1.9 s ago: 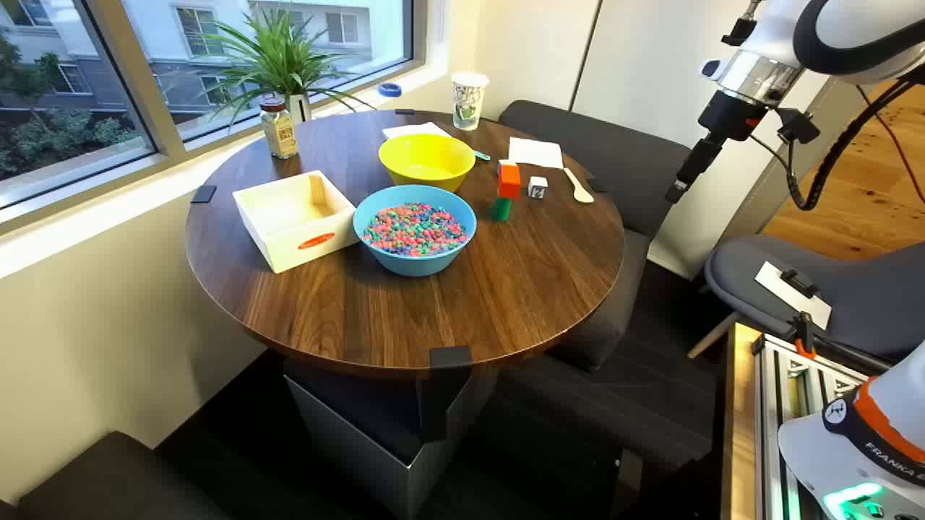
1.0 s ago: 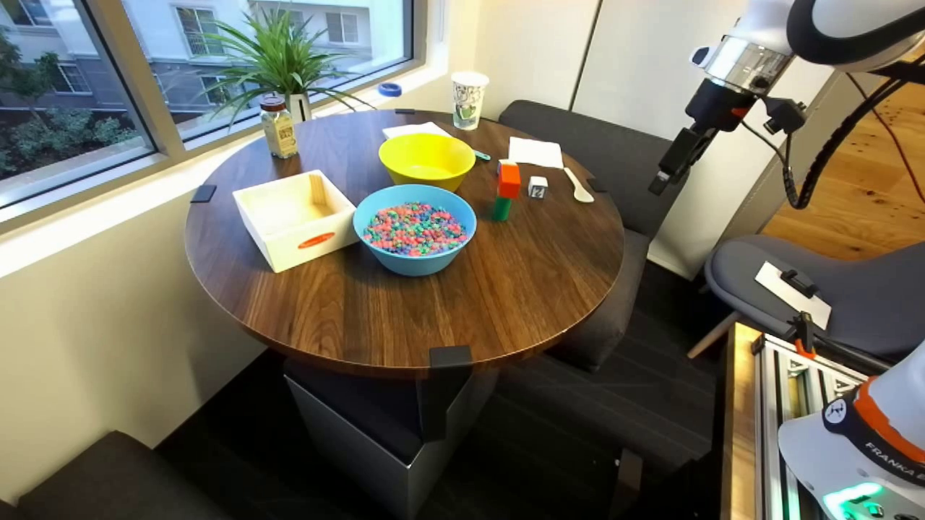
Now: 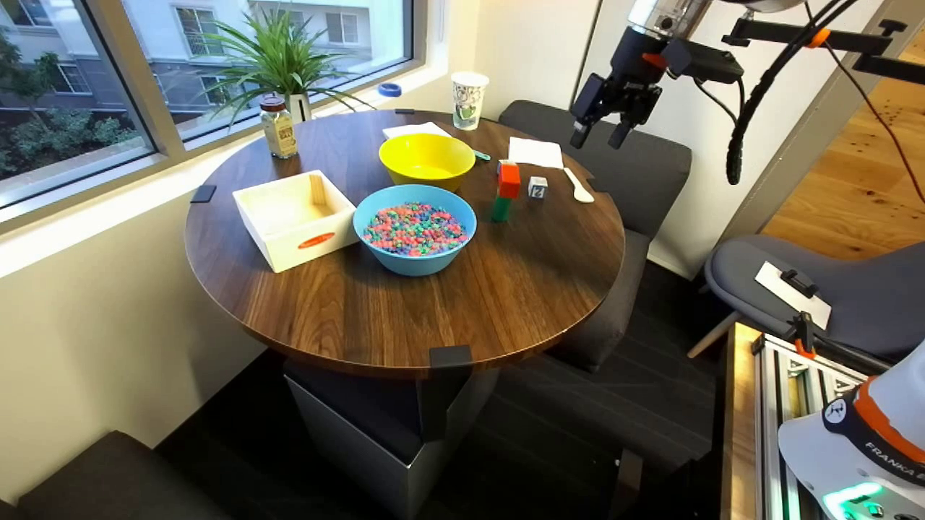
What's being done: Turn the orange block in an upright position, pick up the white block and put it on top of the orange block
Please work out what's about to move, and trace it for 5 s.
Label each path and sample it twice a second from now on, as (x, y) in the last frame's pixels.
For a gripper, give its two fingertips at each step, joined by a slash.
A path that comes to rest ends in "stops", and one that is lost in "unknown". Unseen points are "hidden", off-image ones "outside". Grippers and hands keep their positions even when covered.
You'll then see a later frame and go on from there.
gripper: (612, 147)/(578, 148) (591, 146)/(555, 147) (575, 137)/(538, 134) (556, 142)/(516, 132) (550, 158)/(507, 149) (533, 164)/(490, 151) (531, 173)/(487, 161) (531, 175)/(488, 164) (534, 177)/(489, 166) (527, 181)/(498, 175) (519, 181)/(503, 178)

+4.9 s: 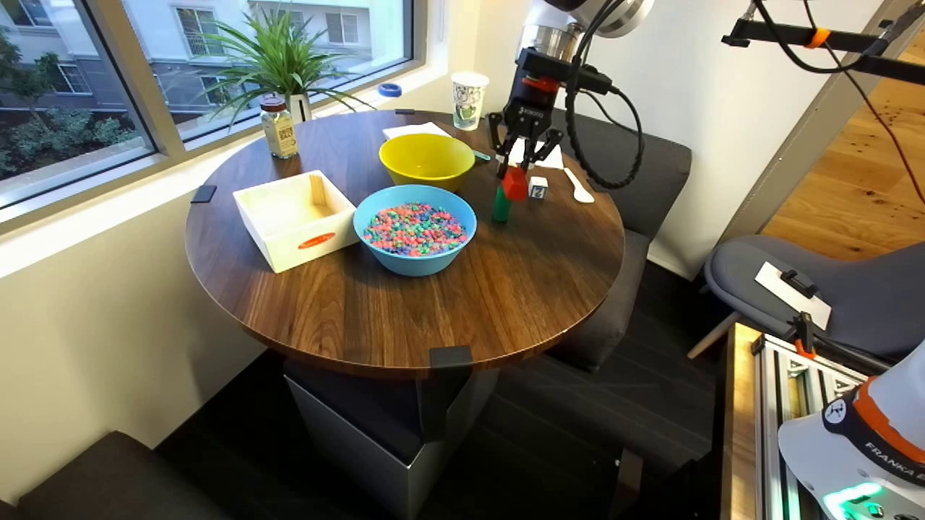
orange block: (515, 183) (508, 166) (493, 139) (491, 139) (491, 142) (490, 145) (490, 147) hidden hidden hidden hidden
gripper: (520, 183)/(504, 180) (513, 164)/(497, 162) (497, 132)/(480, 131) (495, 127)/(478, 127) (496, 125)/(479, 126) (499, 128)/(480, 131) (497, 130)/(477, 133) (519, 135)/(500, 137) (527, 140)/(507, 142) (526, 135)/(507, 136) (520, 145)/(501, 146)

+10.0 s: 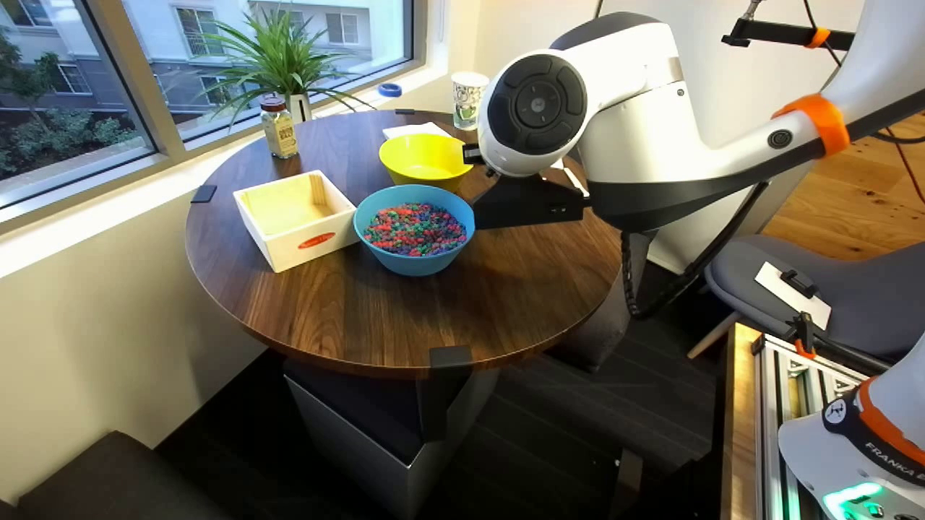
gripper: (514, 154)/(496, 156) (513, 155)/(493, 157) (528, 153)/(478, 159) (518, 155)/(487, 158) (512, 156)/(493, 158) (513, 149)/(494, 151) (518, 141)/(498, 143) (517, 141)/(497, 142) (521, 141)/(500, 141) (533, 156)/(513, 154) (538, 148)/(519, 145)

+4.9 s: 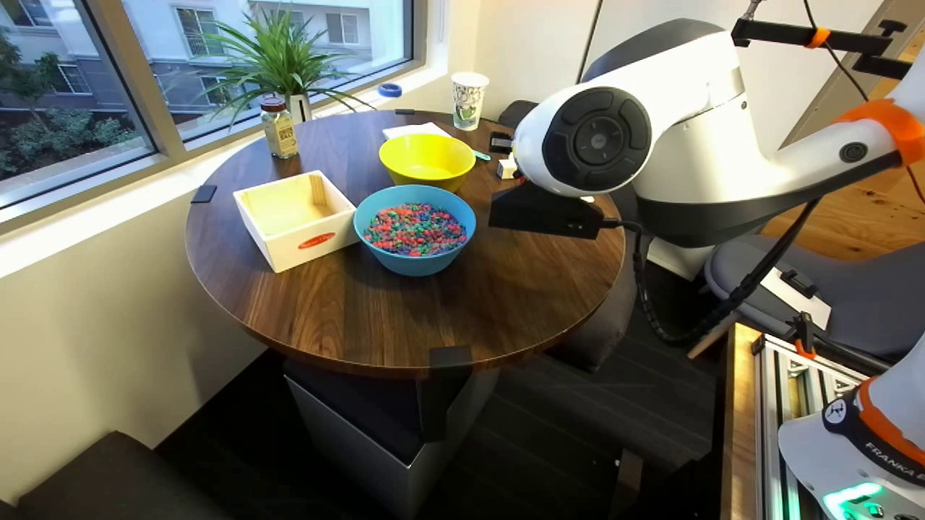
gripper: (538, 148)/(519, 146) (535, 153)/(516, 150) (535, 158)/(516, 155) (539, 160)/(514, 155) (556, 163)/(504, 151) (558, 126)/(509, 104) (555, 117)/(509, 88) (561, 124)/(515, 96) (576, 140)/(531, 116) (590, 157)/(545, 137) (590, 162)/(546, 142)

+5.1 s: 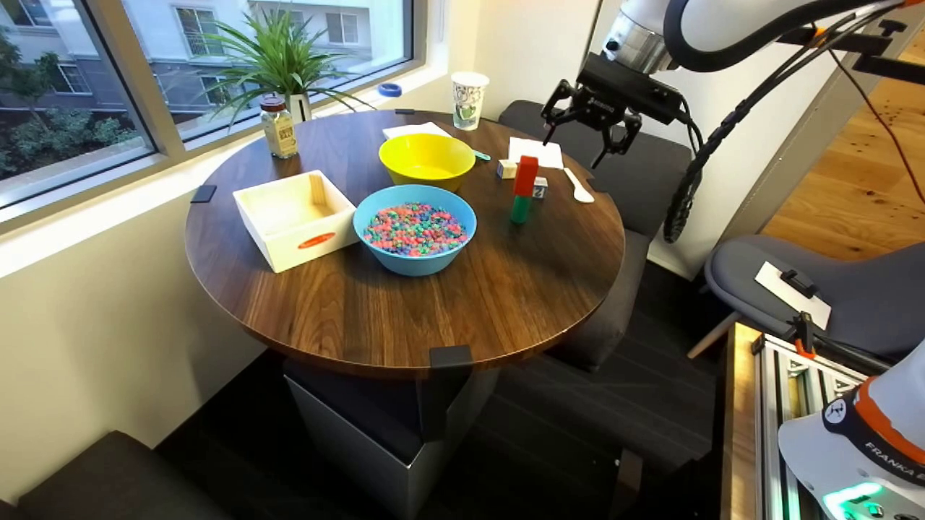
white block: (538, 186) (538, 186) (538, 186) (538, 186) (538, 186) (540, 176) (541, 143) (543, 124) (546, 132) (545, 141) (541, 148)
gripper: (591, 165)/(547, 145) (598, 176)/(553, 164) (582, 184)/(540, 177) (569, 184)/(528, 179) (558, 190)/(529, 187) (545, 185)/(530, 183) (550, 147)/(534, 144) (552, 126)/(534, 121) (555, 138)/(536, 133) (556, 147)/(537, 143) (552, 154)/(533, 151)

